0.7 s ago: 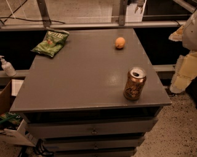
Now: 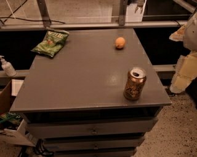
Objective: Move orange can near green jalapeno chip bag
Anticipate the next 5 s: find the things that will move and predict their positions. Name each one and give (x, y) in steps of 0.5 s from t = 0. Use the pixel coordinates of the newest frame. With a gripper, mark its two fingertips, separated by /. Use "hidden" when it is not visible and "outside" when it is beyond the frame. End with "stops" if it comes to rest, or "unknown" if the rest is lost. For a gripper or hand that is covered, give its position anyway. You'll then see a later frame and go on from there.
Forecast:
orange soda can: (135, 84) (135, 84) (135, 84) (135, 84) (135, 84) (135, 84) (133, 84) (123, 72) (119, 67) (118, 65) (110, 51)
robot gripper with yellow fingers: (171, 37)/(174, 91) (168, 44)/(170, 91) (165, 50)/(166, 91) (155, 56)/(158, 93) (146, 61)/(151, 95) (132, 66)/(139, 98) (122, 73)/(127, 95) (113, 64)/(116, 80) (109, 60)/(112, 74) (109, 57)/(111, 71) (102, 43)/(103, 57)

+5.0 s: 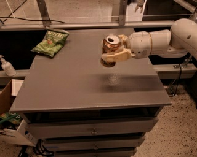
orange soda can: (110, 51) (98, 34) (88, 30) (78, 34) (68, 38) (67, 42) (67, 43) stops
robot gripper with yellow fingers: (102, 43)/(103, 57) (91, 26)/(91, 40) (81, 23)/(81, 35) (72, 27)/(71, 38) (62, 30)/(61, 41) (61, 34)/(60, 44) (61, 35)/(59, 45) (61, 35)/(59, 45) (61, 35)/(58, 46) (62, 34)/(59, 48) (66, 31)/(61, 53)

